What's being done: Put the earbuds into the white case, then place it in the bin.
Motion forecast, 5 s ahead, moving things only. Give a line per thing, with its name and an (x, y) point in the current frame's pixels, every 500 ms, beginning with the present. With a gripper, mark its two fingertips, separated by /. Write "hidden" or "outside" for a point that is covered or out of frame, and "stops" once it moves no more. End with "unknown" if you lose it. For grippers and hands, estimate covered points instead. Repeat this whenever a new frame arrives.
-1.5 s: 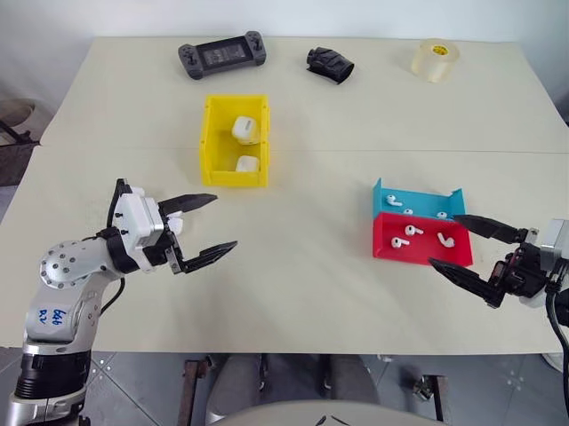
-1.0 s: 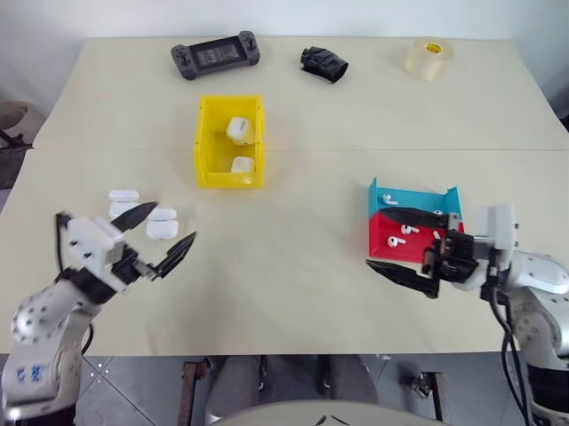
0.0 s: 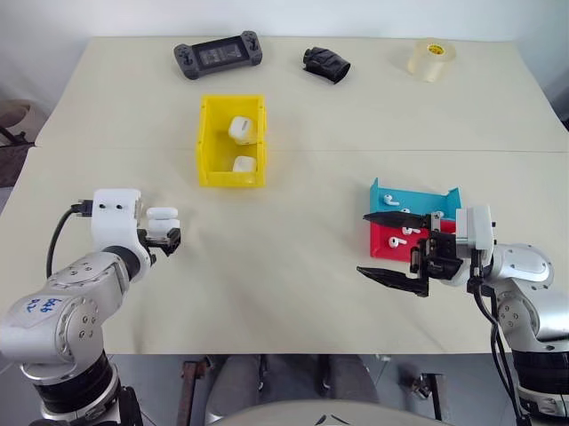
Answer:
white earbud charging case: (163, 223) (166, 221) (169, 218) (162, 225) (152, 234) (143, 243) (145, 244) (147, 246) (175, 245) (242, 249) (309, 252)
left gripper: (139, 219)/(178, 230) (146, 221)/(184, 226) (153, 222)/(189, 223) (146, 227)/(180, 232) (136, 233)/(169, 244) (127, 240)/(158, 256) (128, 242)/(161, 259) (129, 244)/(162, 261) (160, 241)/(189, 261) (233, 237)/(253, 270) (306, 233)/(317, 279)
right gripper: (363, 217)/(357, 268) (362, 220)/(353, 271) (361, 223)/(350, 273) (361, 221)/(350, 271) (361, 220)/(350, 270) (361, 219)/(350, 268) (361, 217)/(351, 266) (361, 215)/(351, 264) (373, 217)/(361, 266) (432, 231)/(413, 278) (492, 245)/(466, 290)

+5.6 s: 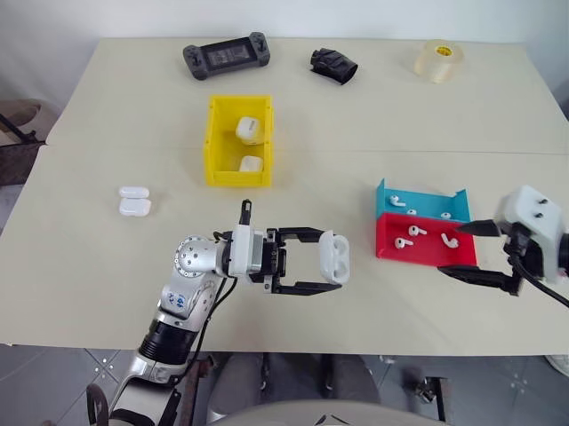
white earbud charging case: (334, 258) (335, 262) (339, 265) (338, 263) (338, 261) (337, 259) (333, 239) (332, 231) (336, 226) (340, 223) (343, 220)
white earbud: (403, 242) (403, 242) (401, 241) (401, 241) (400, 240) (397, 239) (388, 183) (359, 189) (357, 193) (357, 200) (357, 207)
left gripper: (334, 235)/(342, 286) (335, 239)/(343, 289) (339, 242)/(346, 294) (338, 240)/(346, 291) (338, 238)/(346, 289) (337, 236)/(346, 287) (333, 221)/(345, 271) (333, 215)/(344, 264) (337, 211)/(349, 259) (340, 208)/(351, 256) (343, 206)/(353, 253)
right gripper: (454, 229)/(437, 268) (404, 224)/(392, 263) (400, 227)/(395, 256) (393, 230)/(390, 251) (392, 232)/(390, 248) (391, 233)/(390, 245) (386, 172)/(380, 185) (358, 175)/(352, 186) (357, 179)/(349, 191) (357, 186)/(348, 199) (357, 193)/(348, 207)

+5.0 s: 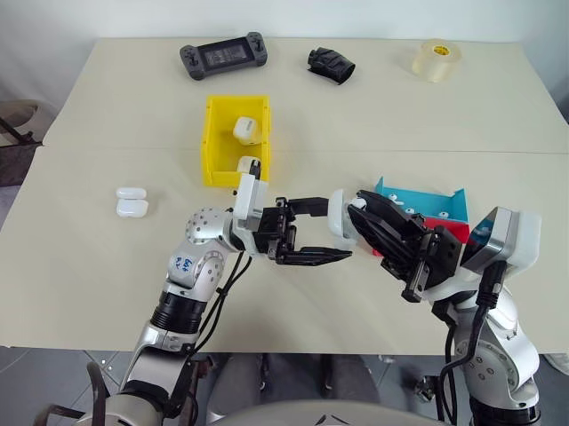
white earbud charging case: (343, 220) (343, 214) (342, 214) (344, 216) (349, 211) (346, 207) (344, 209) (335, 208) (325, 218) (325, 234) (325, 249)
white earbud: (357, 207) (355, 198) (353, 197) (355, 200) (363, 195) (360, 189) (353, 192) (343, 196) (331, 207) (331, 222) (331, 237)
left gripper: (343, 206)/(353, 253) (343, 201)/(353, 247) (342, 202)/(351, 248) (343, 204)/(352, 250) (347, 199)/(354, 244) (345, 196)/(353, 241) (344, 198)/(353, 243) (334, 195)/(345, 241) (323, 205)/(335, 251) (323, 218)/(333, 266) (323, 232)/(332, 281)
right gripper: (357, 193)/(348, 207) (356, 184)/(347, 198) (354, 182)/(345, 197) (356, 186)/(348, 201) (363, 181)/(356, 196) (359, 175)/(352, 189) (356, 180)/(349, 195) (392, 188)/(379, 214) (431, 193)/(409, 229) (421, 186)/(402, 219) (411, 179)/(394, 209)

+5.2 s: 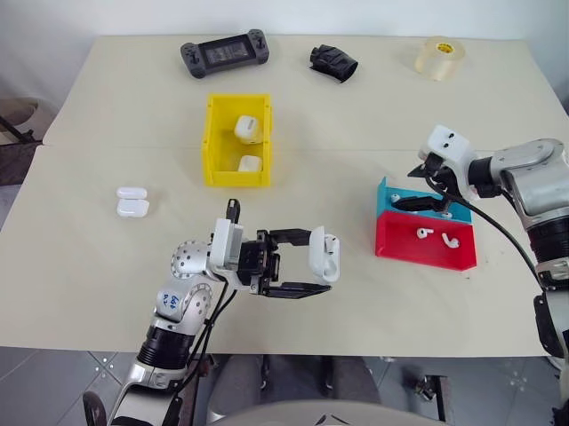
white earbud charging case: (325, 256) (326, 251) (326, 247) (324, 243) (324, 239) (324, 225) (323, 203) (322, 192) (324, 189) (325, 187) (311, 210)
white earbud: (331, 243) (333, 238) (331, 235) (330, 231) (330, 228) (330, 213) (329, 191) (328, 180) (331, 177) (332, 175) (318, 201)
white earbud: (397, 201) (394, 200) (393, 198) (392, 189) (393, 170) (389, 156) (374, 155) (343, 181) (336, 185) (335, 193) (320, 218)
left gripper: (324, 237)/(332, 288) (325, 232)/(334, 283) (325, 229)/(334, 279) (323, 225)/(333, 275) (323, 222)/(333, 272) (322, 209)/(334, 257) (320, 190)/(336, 235) (319, 182)/(336, 224) (322, 181)/(338, 222) (323, 178)/(339, 219) (311, 197)/(317, 237)
right gripper: (407, 176)/(391, 205) (396, 184)/(388, 206) (391, 186)/(387, 204) (388, 182)/(385, 195) (389, 164)/(387, 175) (388, 146)/(384, 157) (376, 139)/(370, 151) (345, 167)/(338, 179) (338, 173)/(330, 185) (340, 182)/(333, 197) (391, 201)/(380, 217)

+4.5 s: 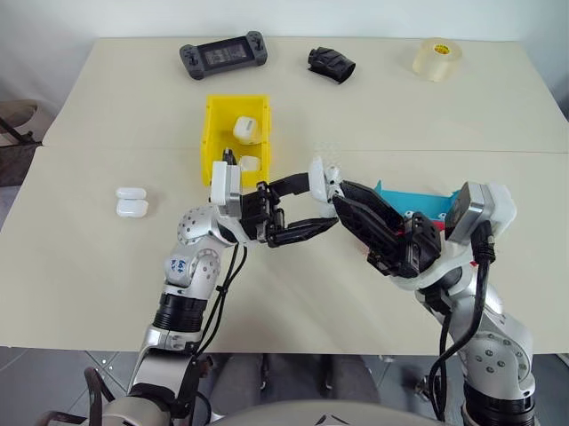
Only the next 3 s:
white earbud charging case: (325, 187) (311, 210) (316, 238) (324, 238) (289, 207) (254, 176) (222, 153)
white earbud: (332, 175) (318, 201) hidden hidden hidden hidden hidden
white earbud: (335, 193) (320, 218) hidden hidden hidden hidden hidden
left gripper: (323, 178)/(339, 219) (311, 197)/(317, 237) (316, 222)/(314, 259) (324, 221)/(321, 257) (293, 180)/(303, 218) (263, 139)/(285, 179) (236, 142)/(263, 185)
right gripper: (340, 182)/(333, 197) (391, 201)/(380, 217) (338, 212)/(336, 218) (316, 230)/(314, 235) (358, 217)/(346, 234) (401, 205)/(377, 233) (432, 194)/(403, 233)

